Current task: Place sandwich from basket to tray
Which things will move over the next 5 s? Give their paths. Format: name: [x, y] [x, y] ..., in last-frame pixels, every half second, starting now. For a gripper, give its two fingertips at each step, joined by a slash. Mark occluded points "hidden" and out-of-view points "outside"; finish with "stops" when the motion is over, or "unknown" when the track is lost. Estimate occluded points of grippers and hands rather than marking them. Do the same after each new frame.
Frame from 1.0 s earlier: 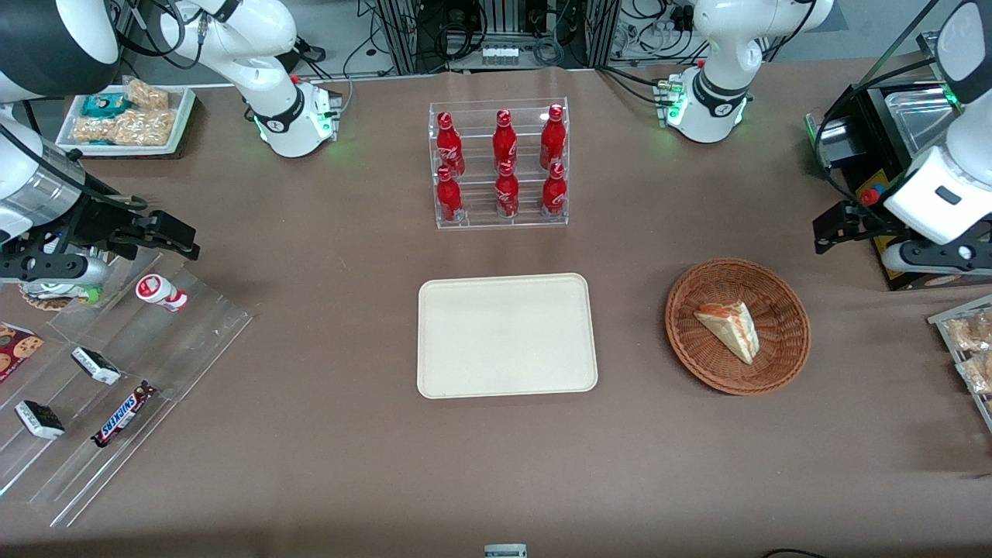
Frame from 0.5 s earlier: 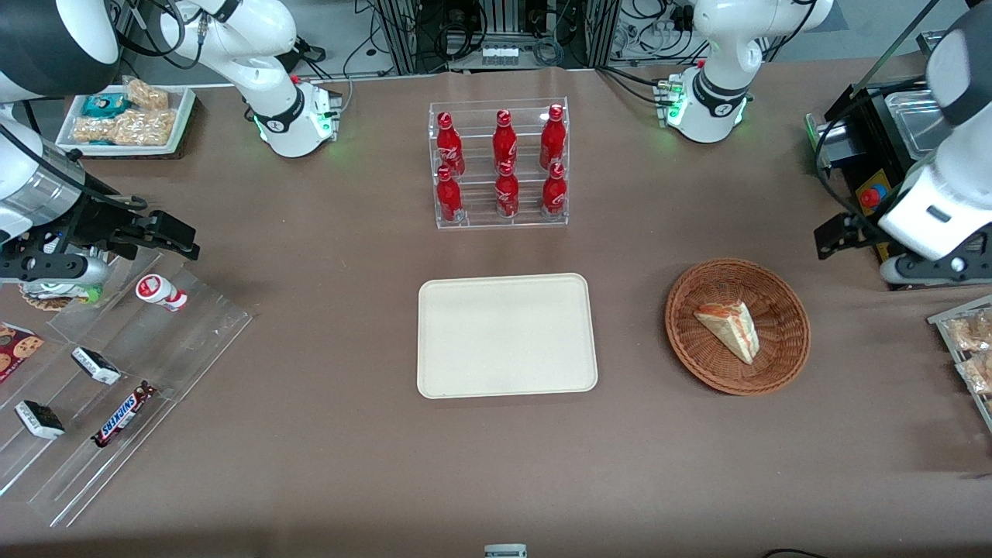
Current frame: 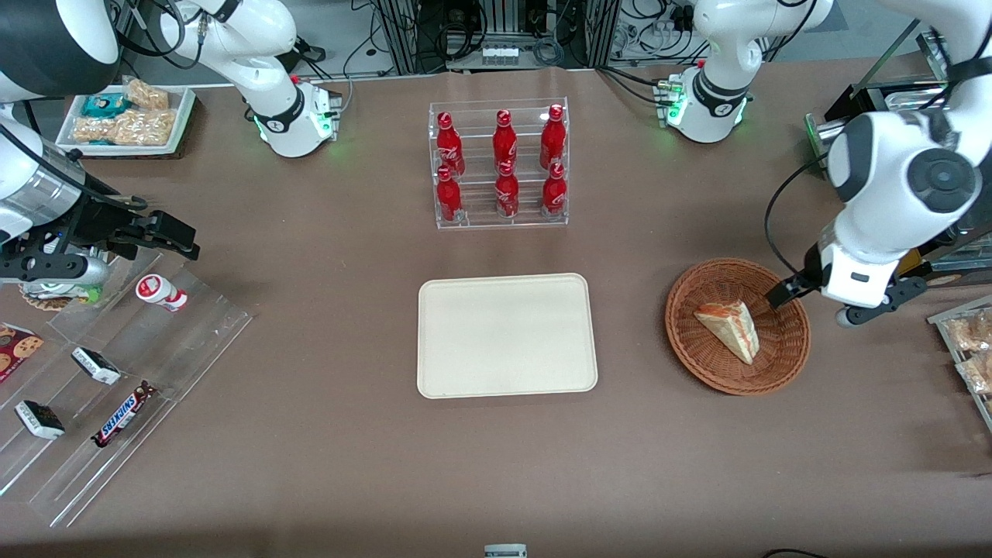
triangular sandwich: [732, 329] [732, 329] [732, 332] [708, 336] [572, 322] [530, 325] [507, 327] stops
gripper: [776, 301]/[820, 280] [732, 317]/[764, 291] [725, 323]/[740, 311] [706, 315]/[720, 310] [565, 288]/[575, 288] [518, 299]/[524, 300] [508, 307]/[517, 308] [499, 313]/[540, 314] [622, 330]/[674, 311] [761, 268]/[816, 254] [784, 239]/[841, 229]

